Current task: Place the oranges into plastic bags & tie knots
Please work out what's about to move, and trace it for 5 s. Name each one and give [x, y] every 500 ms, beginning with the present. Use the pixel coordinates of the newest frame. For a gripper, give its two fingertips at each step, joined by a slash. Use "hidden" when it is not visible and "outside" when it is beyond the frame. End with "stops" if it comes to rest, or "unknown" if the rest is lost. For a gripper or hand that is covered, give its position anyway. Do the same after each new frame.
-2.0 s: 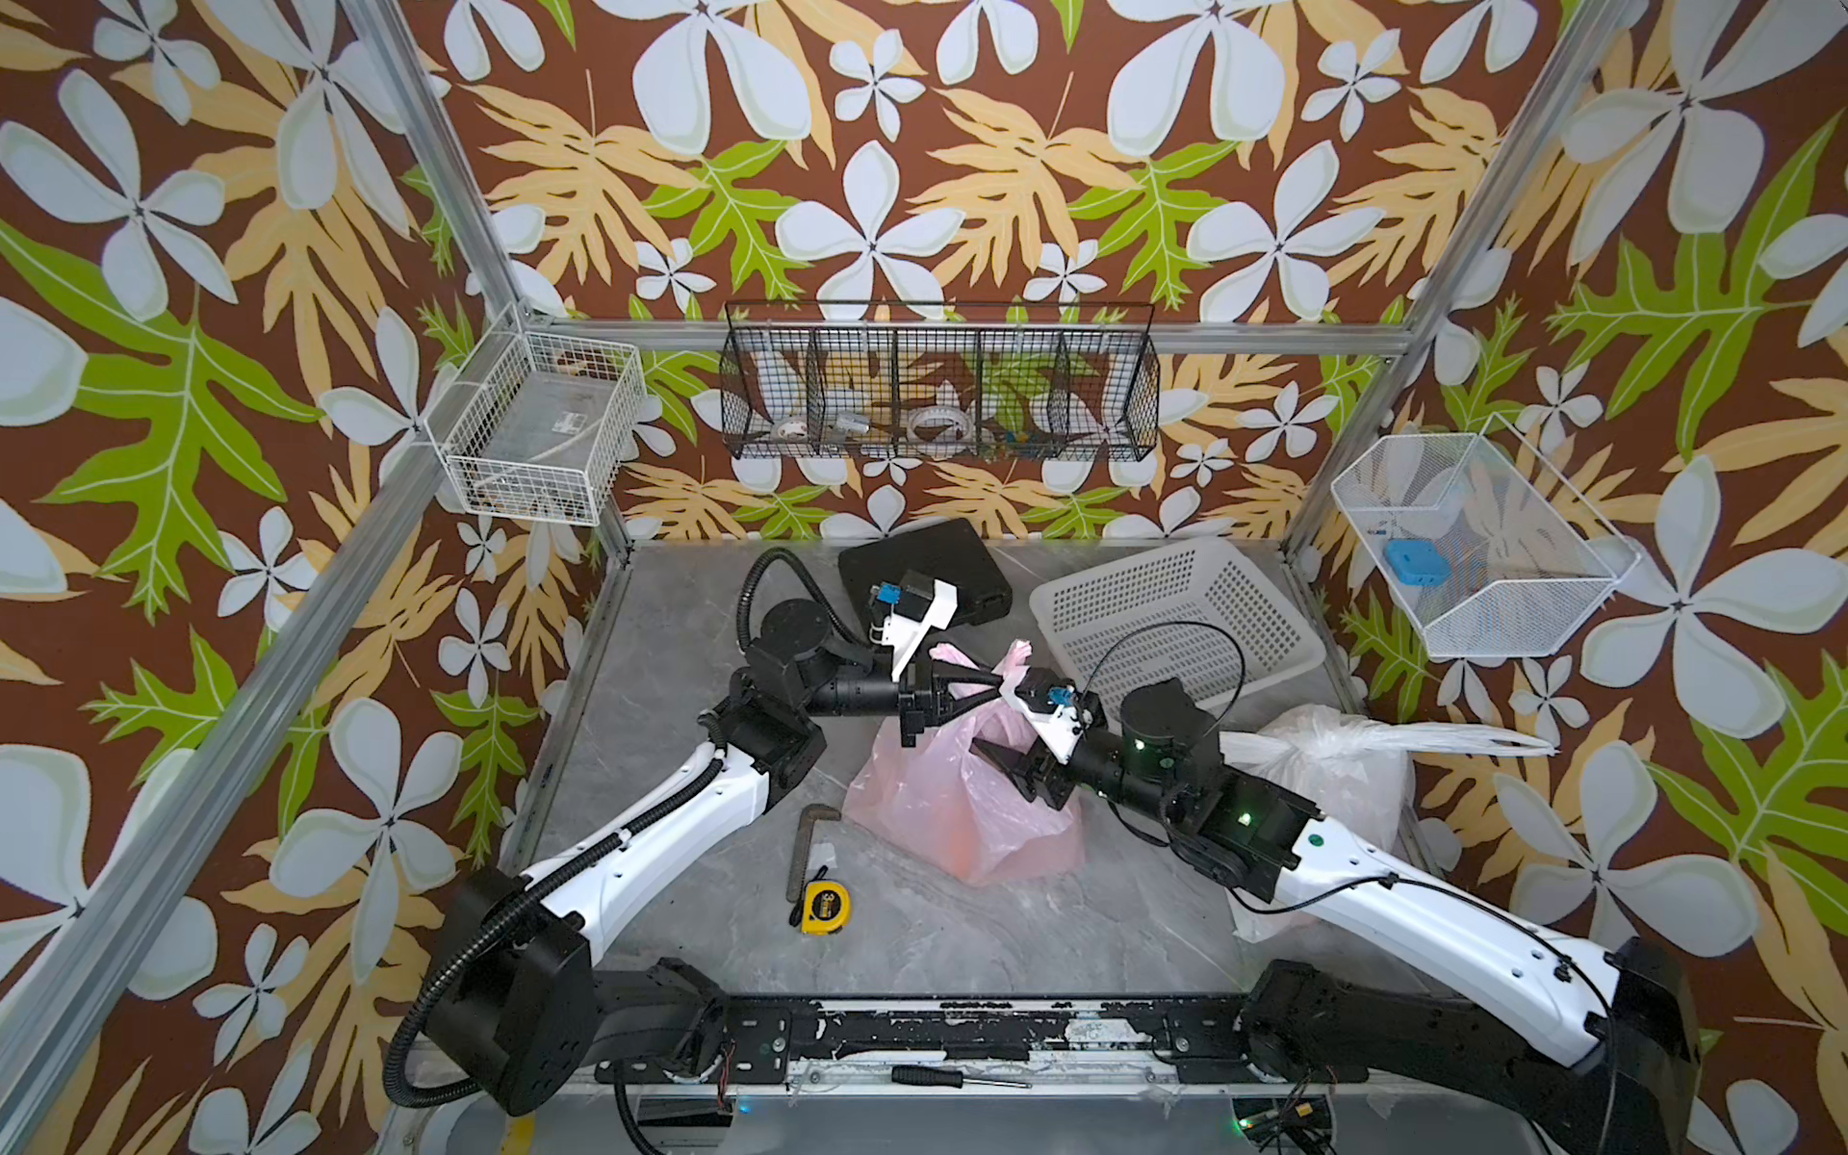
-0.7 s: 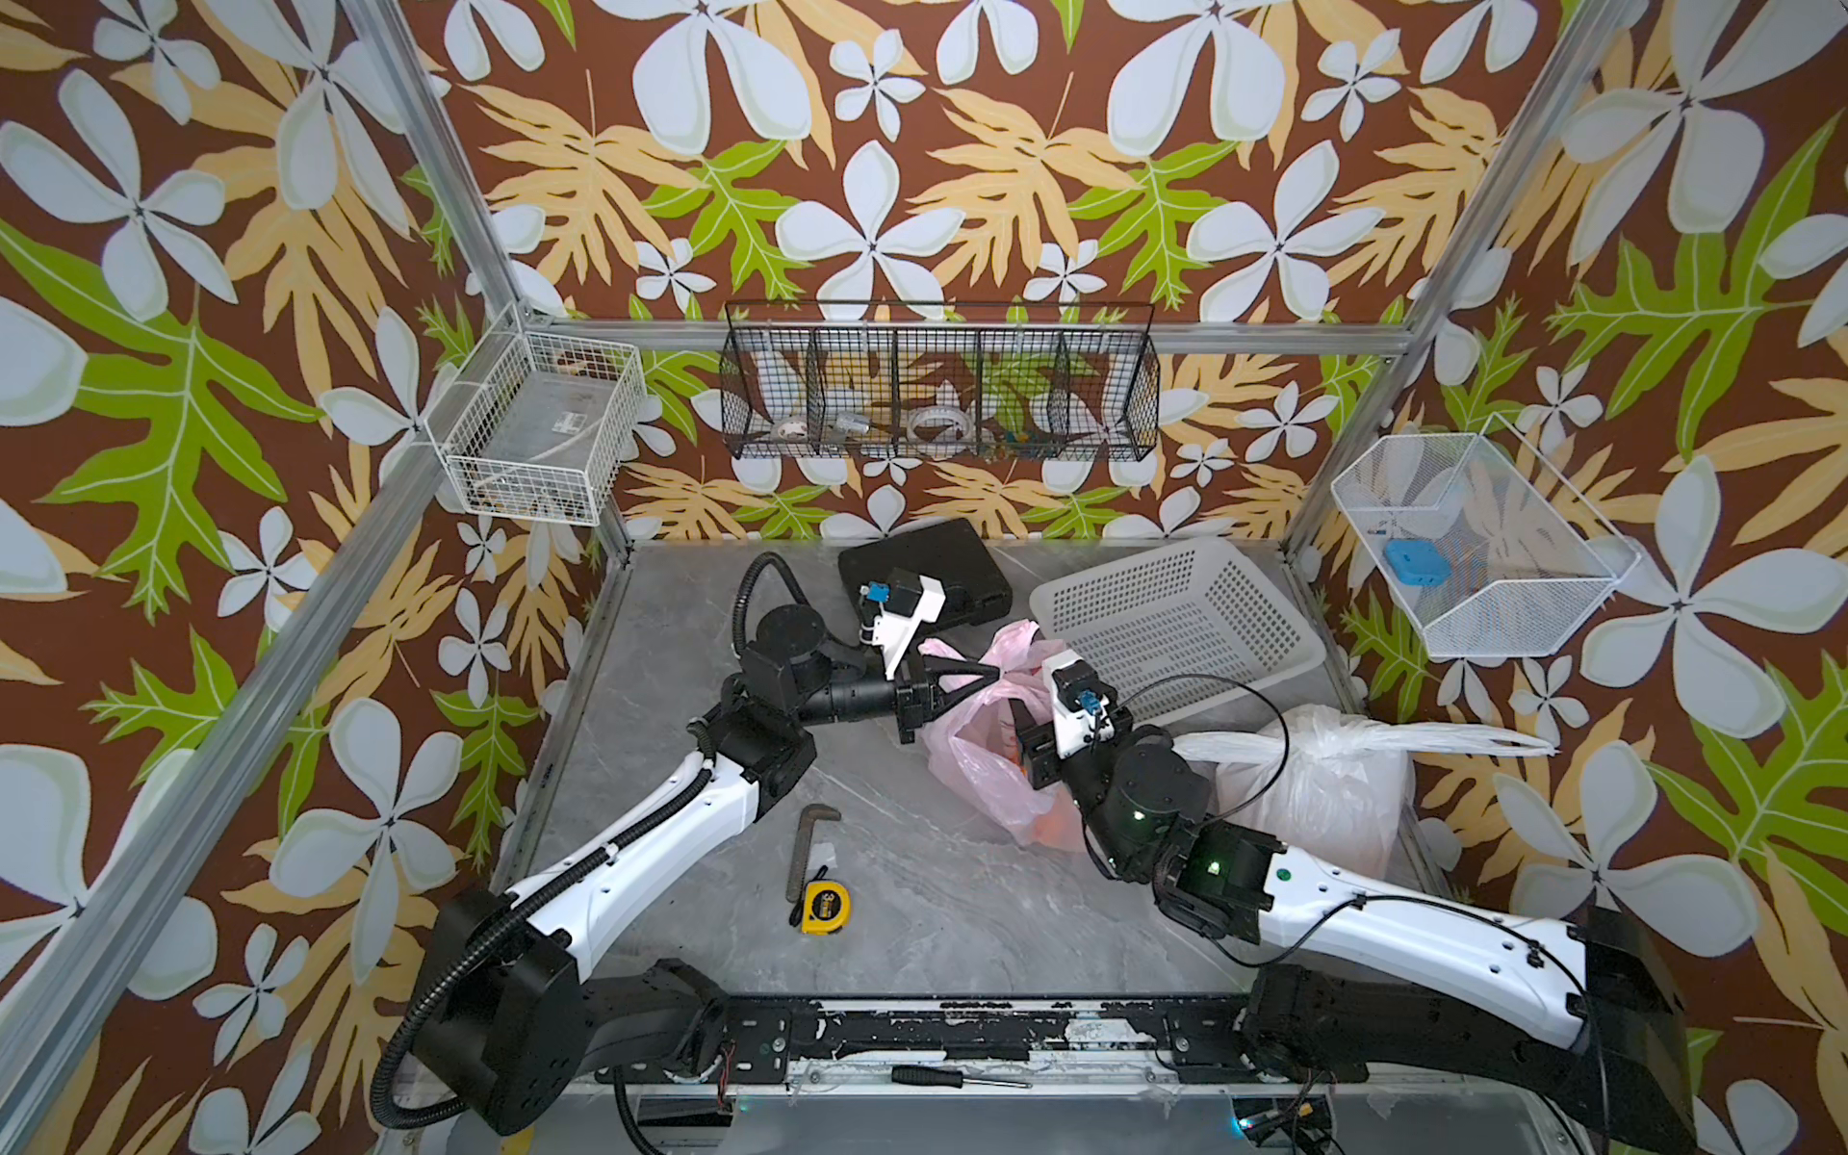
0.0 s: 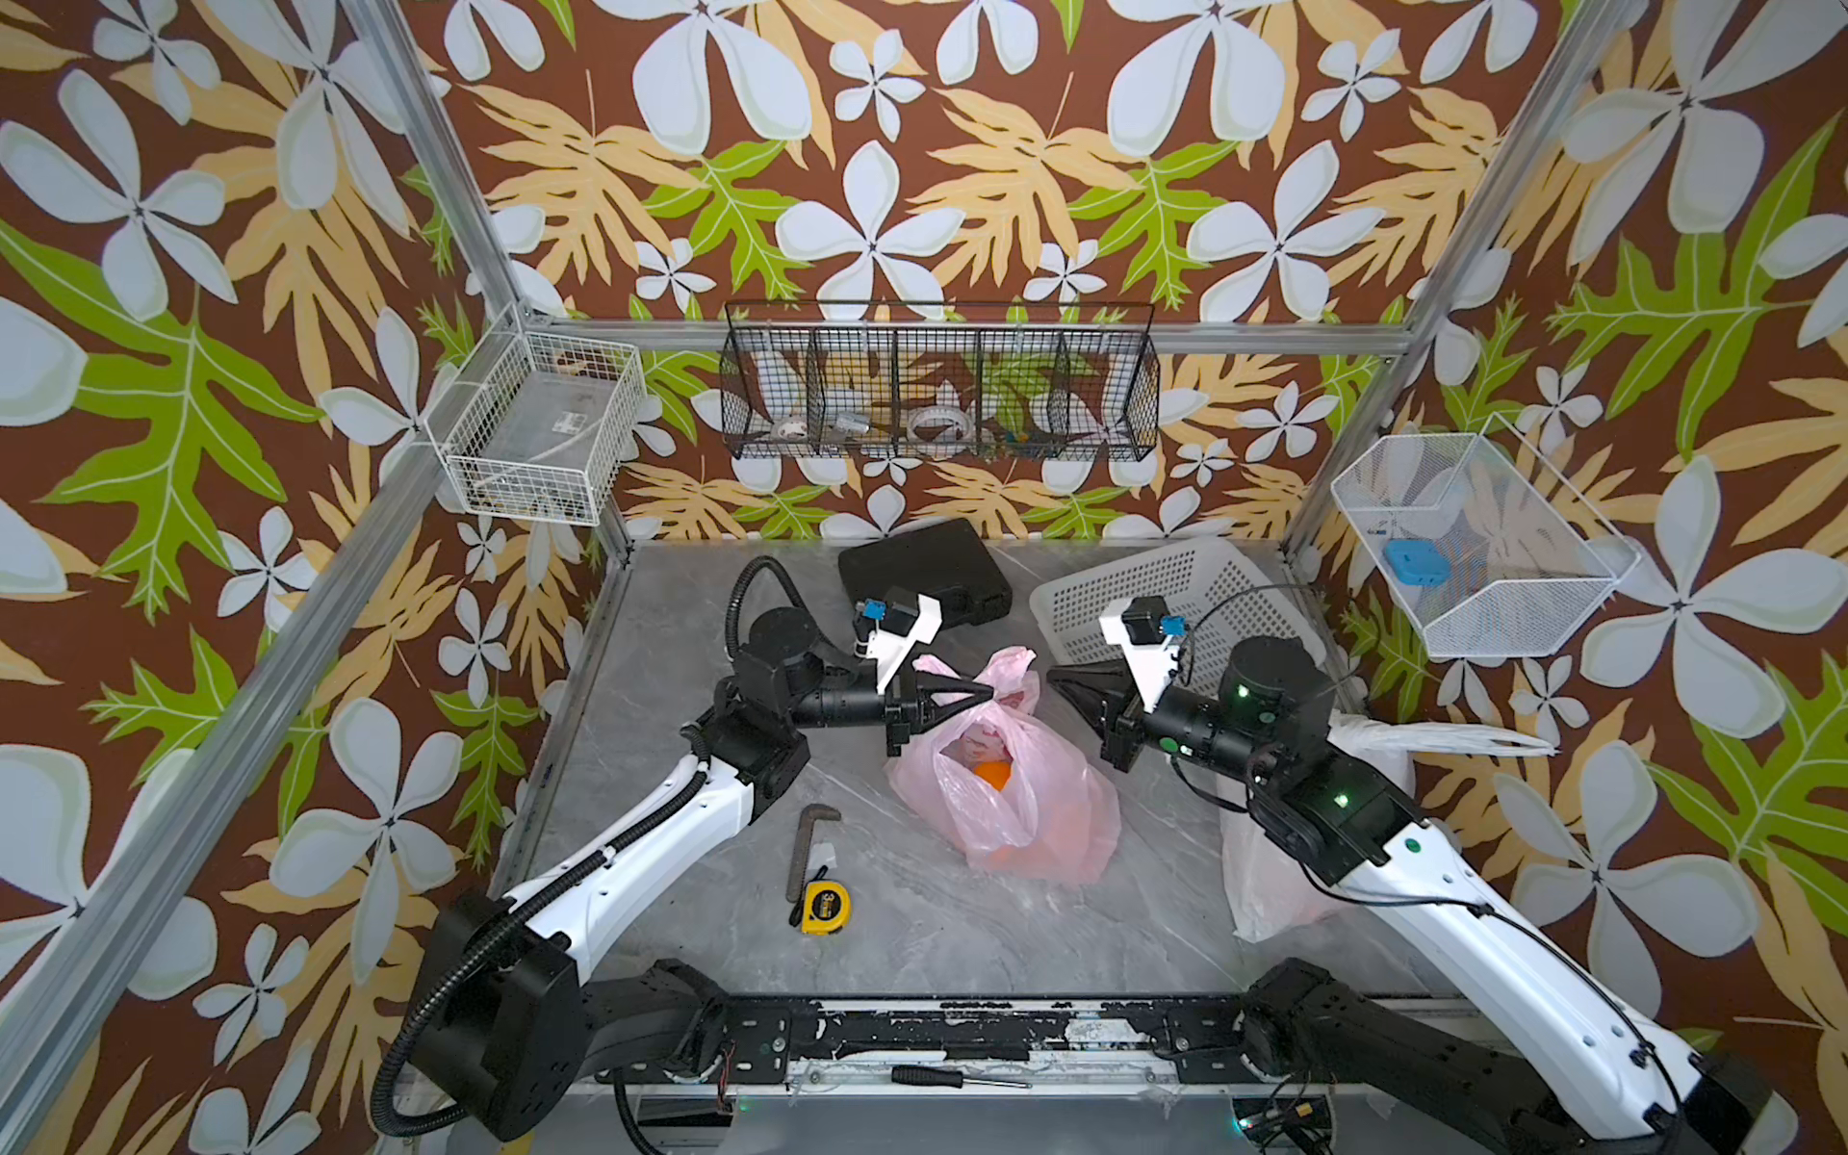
pink plastic bag of oranges: [1002, 774] [1004, 791] [1007, 807] [992, 806] [975, 797] [962, 785] stops
robot's left gripper: [990, 688]/[990, 690] [989, 718]/[988, 720] [987, 713]/[987, 715] [983, 725]/[983, 727] [979, 725]/[979, 727] [980, 693]/[980, 695] [981, 691]/[982, 693] [977, 693]/[977, 695] [959, 669]/[981, 722] [956, 688]/[958, 691] [947, 675]/[973, 738]
robot's right gripper: [1046, 678]/[1050, 673] [999, 728]/[999, 727] [1000, 784]/[1000, 783] [964, 765]/[963, 765] [971, 698]/[971, 697] [1006, 758]/[1034, 710] [968, 726]/[987, 702] [978, 714]/[984, 708] [987, 705]/[988, 703] stops

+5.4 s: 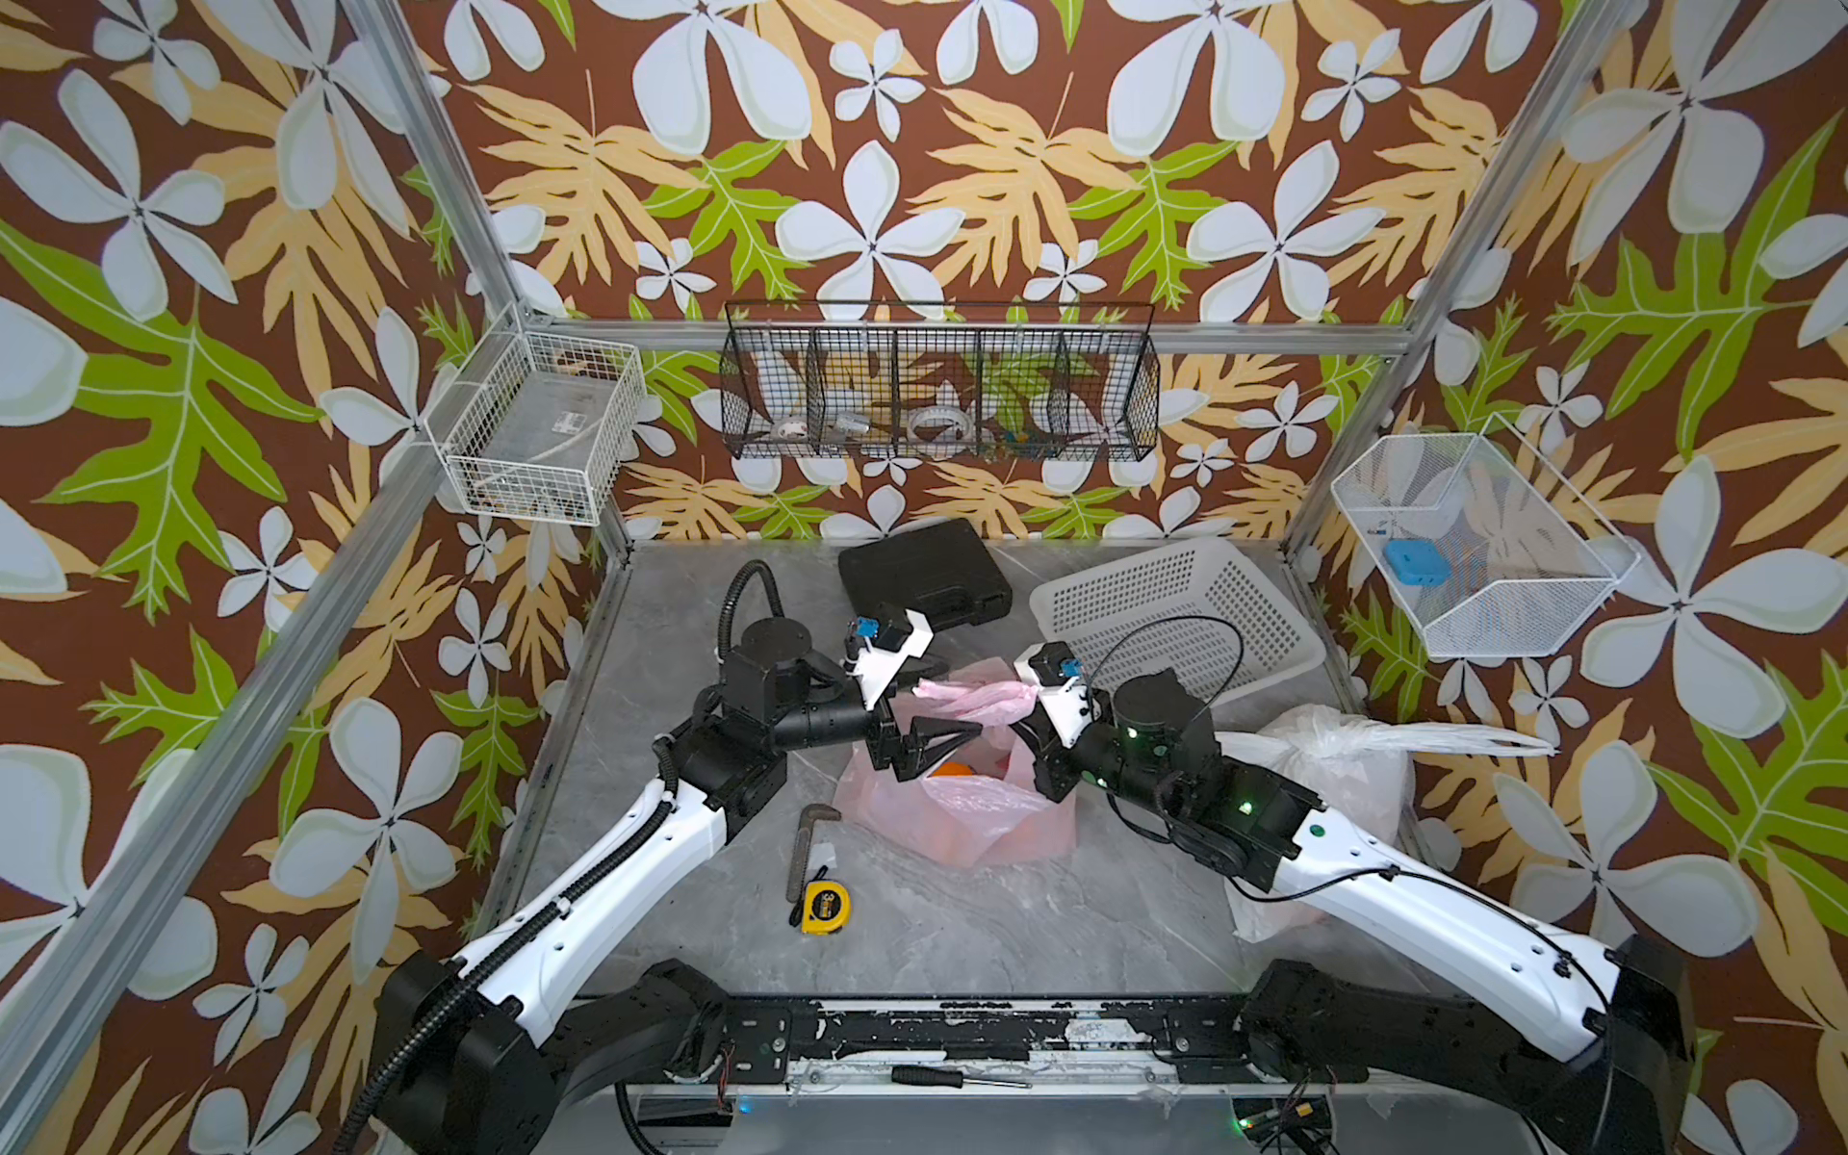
robot's left gripper: [950, 666]/[978, 727] [966, 653]/[989, 723] [977, 651]/[994, 708] [986, 662]/[993, 688] [979, 639]/[1000, 702] [986, 651]/[998, 687] [994, 662]/[995, 667] [988, 662]/[988, 663] [980, 653]/[981, 653] stops
robot's right gripper: [1003, 713]/[1004, 711] [1015, 716]/[1016, 715] [1019, 712]/[1020, 711] [1017, 710]/[1019, 709] [1017, 711]/[1018, 709] [1015, 711]/[1016, 710] [1011, 710]/[1013, 708] [1021, 698]/[1066, 651] [1016, 708]/[1050, 653] [978, 714]/[1018, 657] [960, 691]/[1007, 644]

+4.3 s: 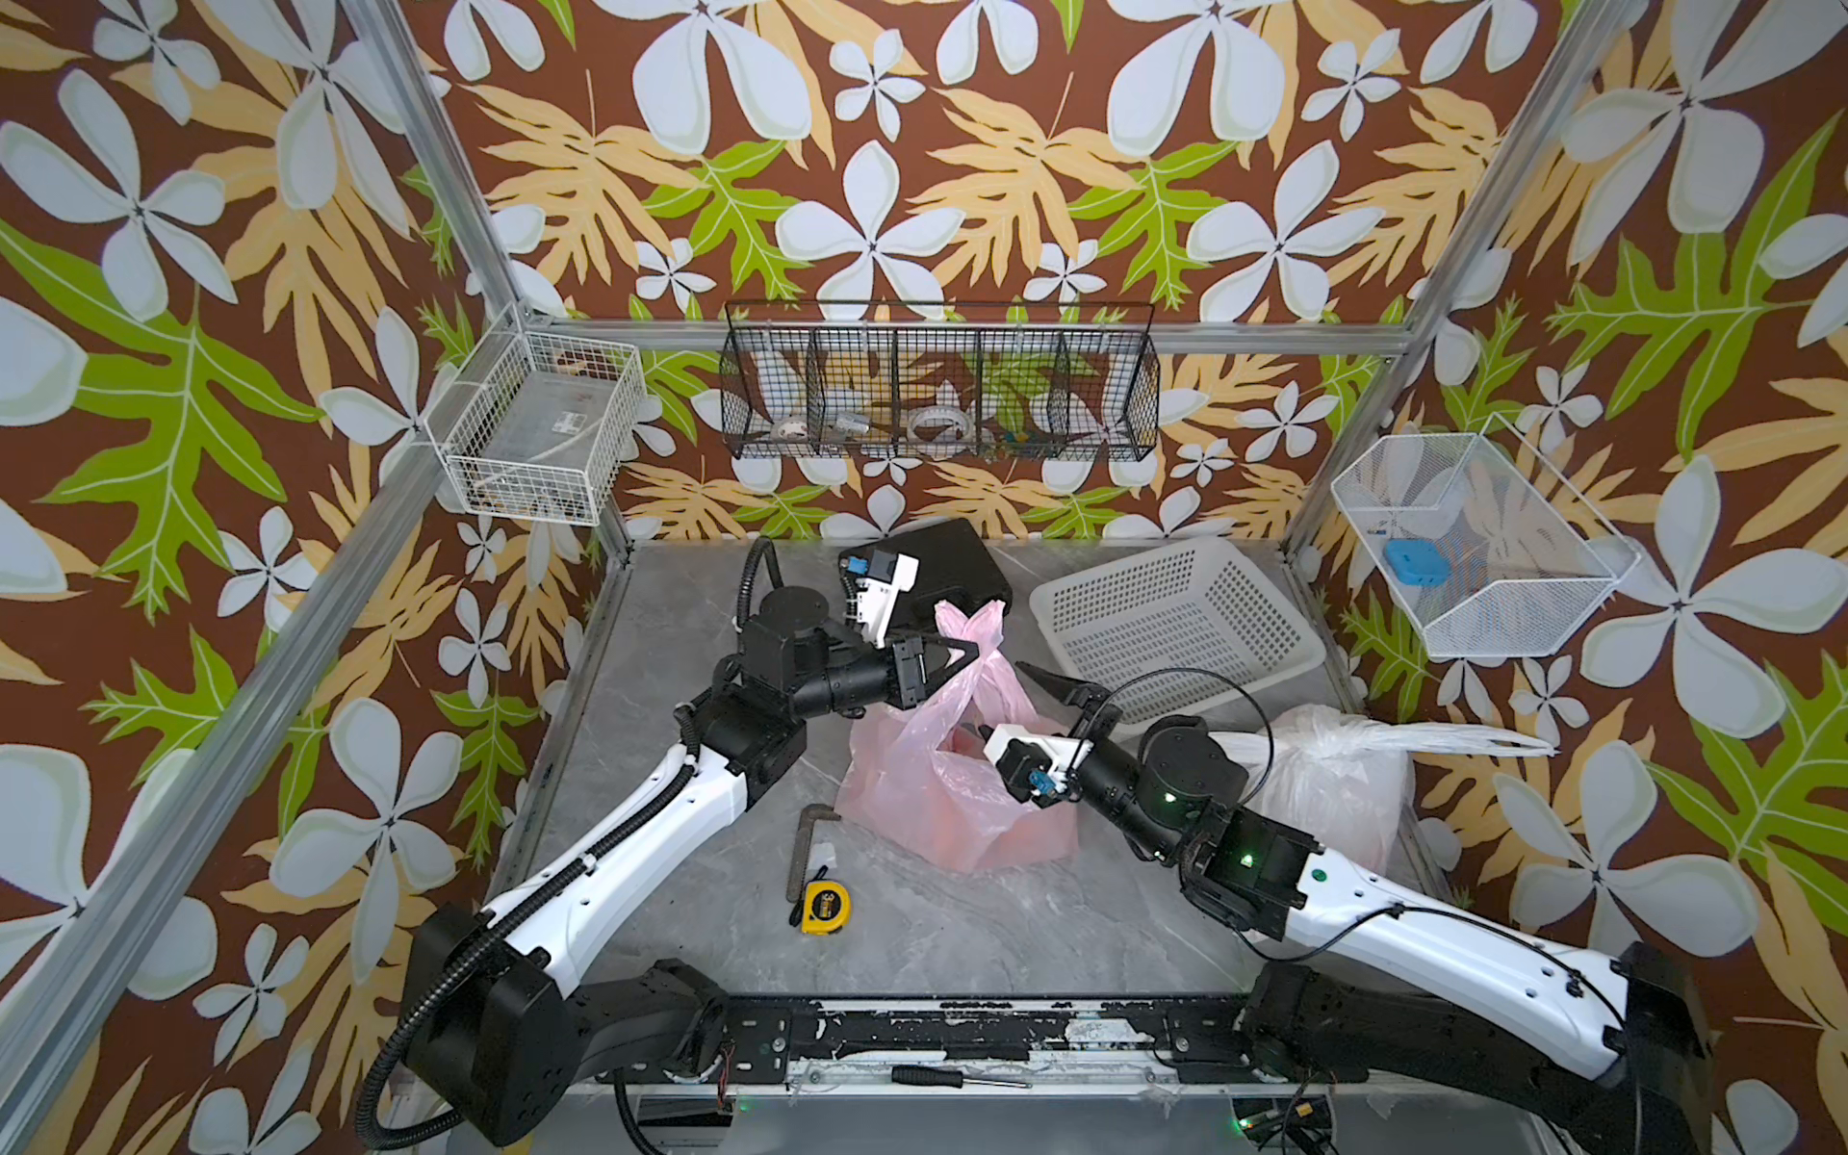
robot's left gripper: [975, 649]/[976, 650] [973, 650]/[973, 650] [973, 657]/[974, 657] [973, 662]/[974, 662] [968, 659]/[970, 659] [952, 658]/[978, 665] [883, 664]/[936, 691] [997, 790]/[1037, 853] [994, 735]/[1041, 785] [976, 721]/[1008, 749] [988, 728]/[1000, 739]
robot's right gripper: [983, 725]/[1018, 665] [968, 704]/[1011, 654] [952, 678]/[994, 633] [945, 665]/[966, 636] [966, 651]/[970, 647] [974, 649]/[976, 648] [988, 674]/[990, 672] [1008, 678]/[1009, 677] [1015, 691]/[1016, 690] [1003, 716]/[1004, 715] [1014, 716]/[1015, 714]

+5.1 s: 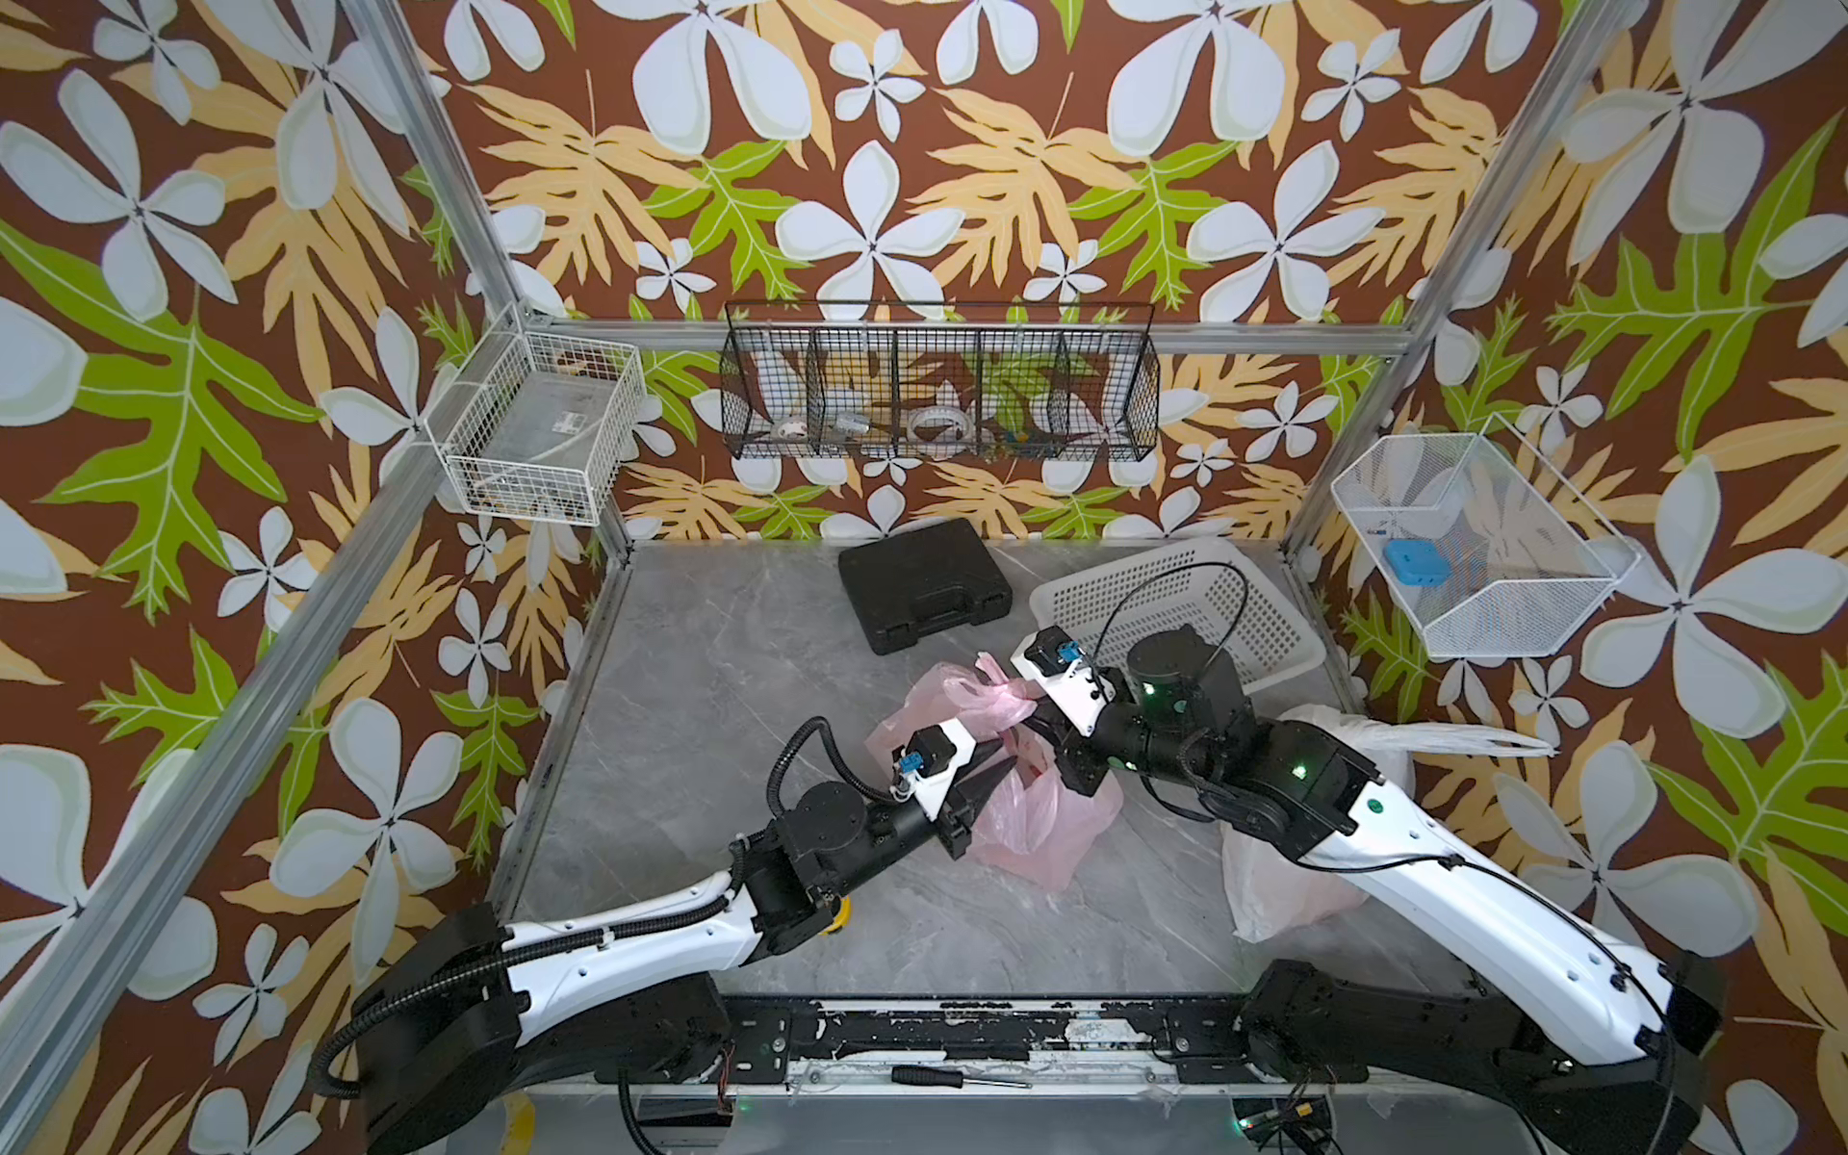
robot's left gripper: [999, 740]/[1012, 756] [1026, 759]/[1040, 780] [1001, 722]/[1018, 740] [988, 703]/[1021, 733] [1005, 707]/[1027, 729] [1018, 720]/[1019, 722] [993, 721]/[995, 723] [1010, 720]/[1012, 722] [1007, 705]/[1008, 706] stops
robot's right gripper: [1016, 714]/[1017, 712] [1017, 713]/[1018, 711] [1015, 716]/[1016, 715] [1013, 724]/[1014, 723] [1011, 731]/[1012, 729] [1011, 731]/[1012, 729] [1019, 749]/[1048, 705] [1003, 684]/[1037, 659] [994, 688]/[1019, 673] [1041, 767]/[1067, 736] [1015, 780]/[1033, 757]

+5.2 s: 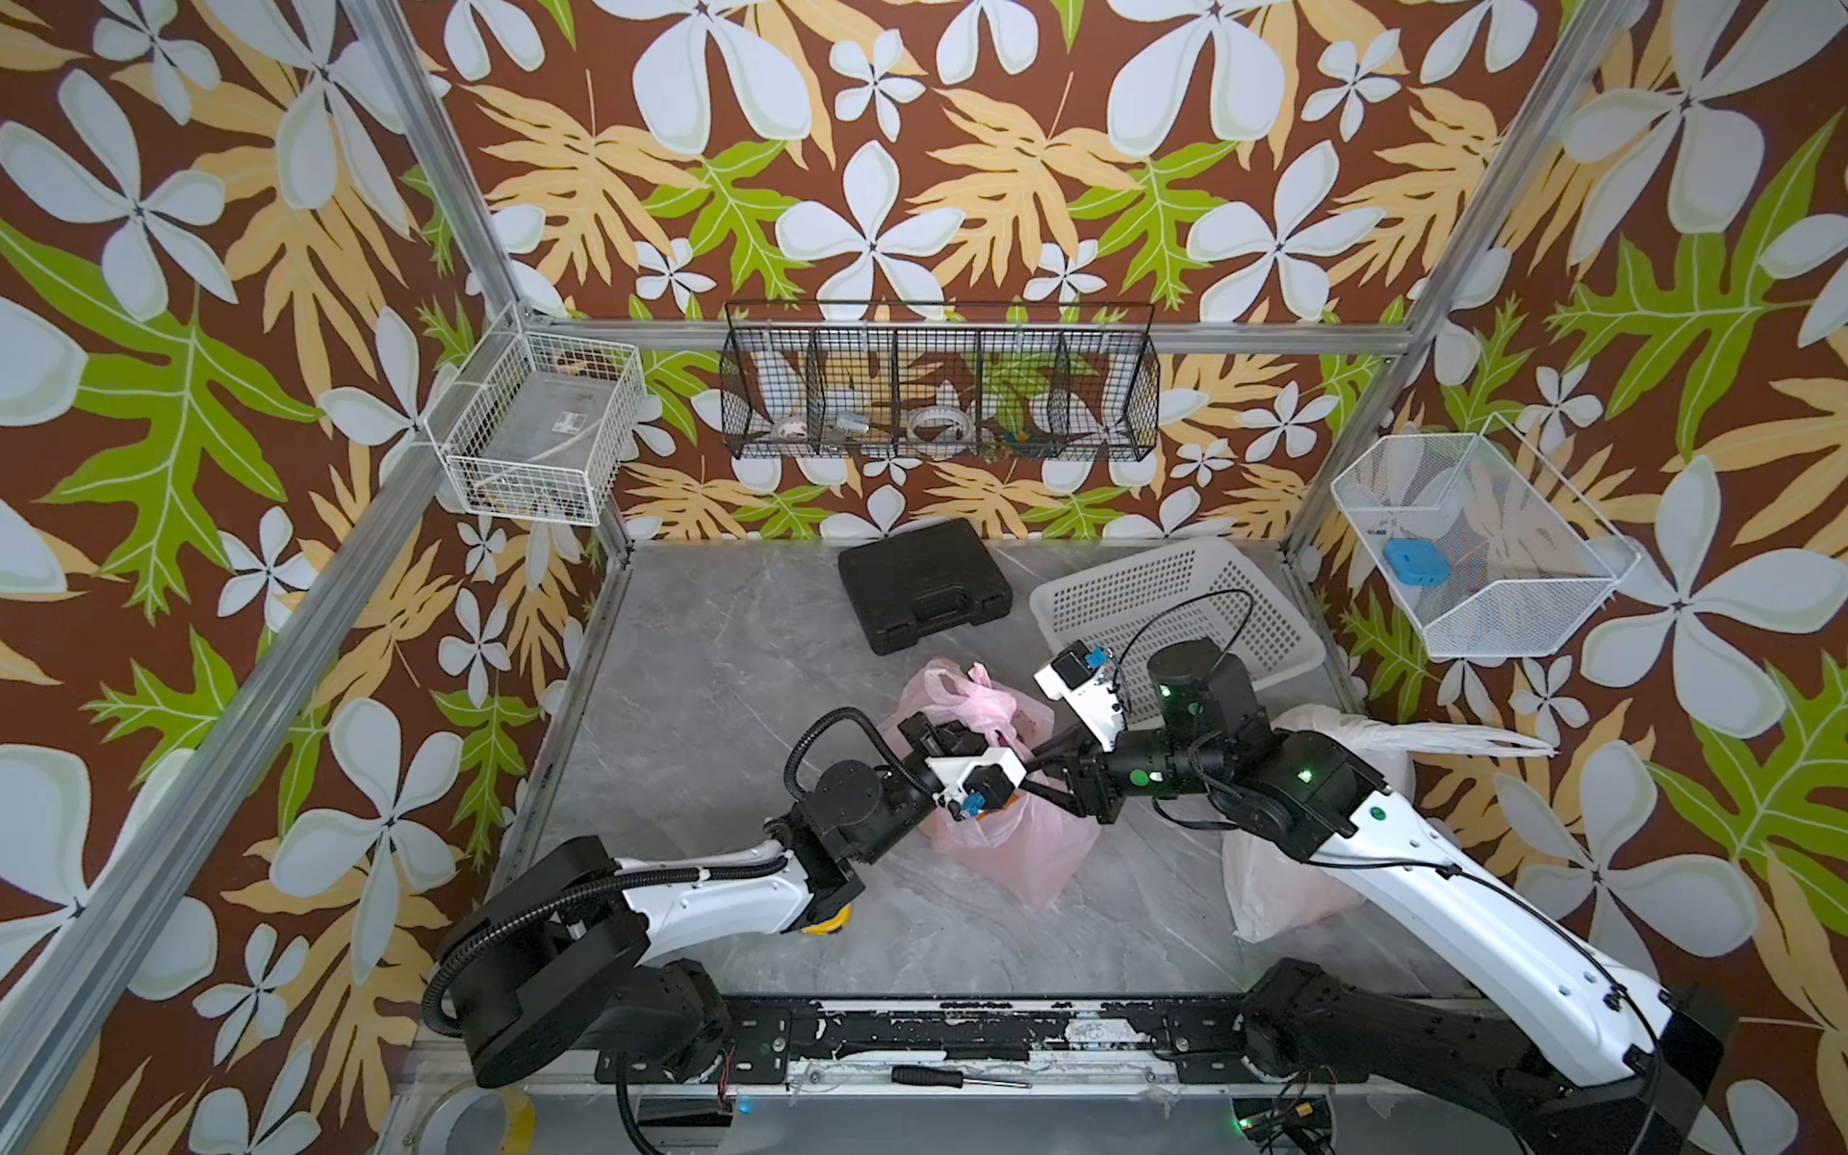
pink plastic bag of oranges: [996, 777] [991, 777] [990, 779] [990, 780] [990, 780] [990, 780] [990, 777] [988, 774] [986, 767] [981, 744] [970, 743]
robot's left gripper: [1006, 705]/[1007, 707] [1006, 711]/[1008, 713] [1006, 721]/[1007, 723] [1006, 722]/[1007, 724] [1006, 722]/[1007, 724] [1006, 723]/[1007, 724] [995, 712]/[996, 714] [989, 704]/[991, 706] [964, 723]/[966, 724] [878, 728]/[880, 729] [807, 718]/[835, 718]
robot's right gripper: [1012, 777]/[1023, 762] [1004, 758]/[1005, 756] [1025, 736]/[1049, 709] [974, 647]/[1000, 641] [950, 673]/[970, 671] [954, 678]/[958, 678] [985, 636]/[986, 636] [1011, 614]/[1012, 614] [1069, 602]/[1071, 602] [1110, 605]/[1112, 605] [1119, 613]/[1152, 614]

